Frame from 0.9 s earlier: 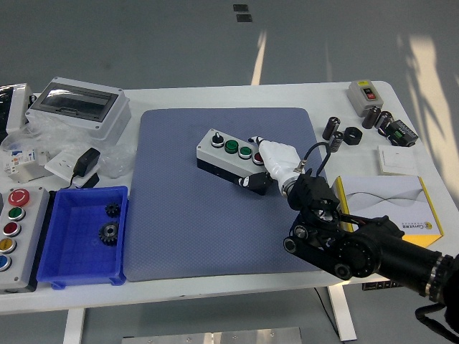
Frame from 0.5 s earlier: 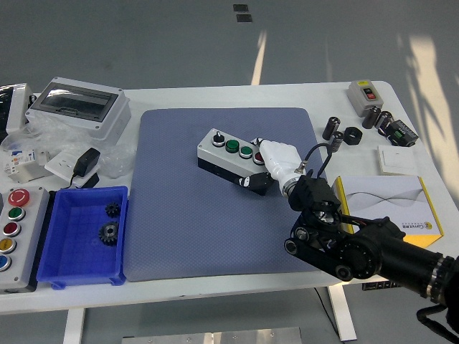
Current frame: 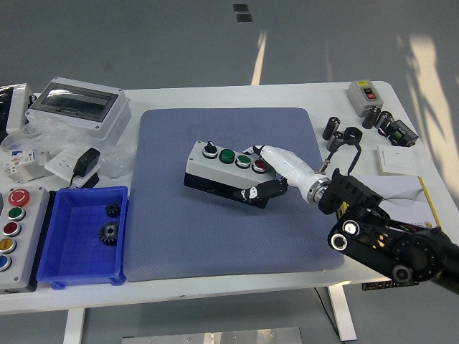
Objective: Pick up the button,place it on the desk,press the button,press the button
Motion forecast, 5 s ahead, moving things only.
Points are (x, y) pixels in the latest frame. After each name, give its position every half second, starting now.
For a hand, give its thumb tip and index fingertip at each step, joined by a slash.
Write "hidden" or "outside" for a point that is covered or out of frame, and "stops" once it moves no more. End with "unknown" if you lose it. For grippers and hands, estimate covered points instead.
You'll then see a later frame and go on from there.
grey four-button control box: (229, 174) (233, 202) (237, 211) (241, 207) (244, 209) (242, 209) (240, 202) (246, 203) stops
white and black robot hand: (235, 194)/(243, 151) (241, 223)/(241, 178) (245, 232)/(243, 186) (250, 227)/(246, 183) (254, 229)/(246, 185) (252, 226)/(242, 182) (252, 217)/(243, 174) (259, 218)/(248, 175) (261, 215)/(250, 174) (263, 211)/(251, 173) (280, 192)/(271, 153)

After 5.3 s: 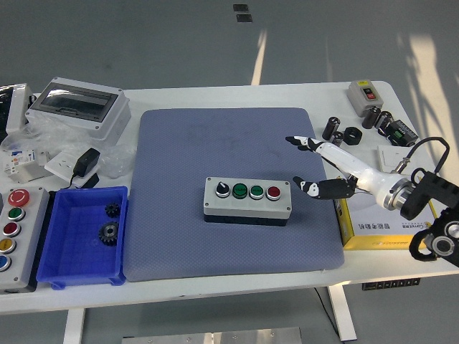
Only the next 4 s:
white and black robot hand: (293, 178)/(285, 138) (306, 205)/(290, 174) (298, 207)/(282, 186) (290, 203)/(274, 189) (291, 181)/(275, 166) (315, 134)/(306, 114) (344, 118)/(355, 93) (363, 108)/(375, 91) (365, 111)/(375, 96)

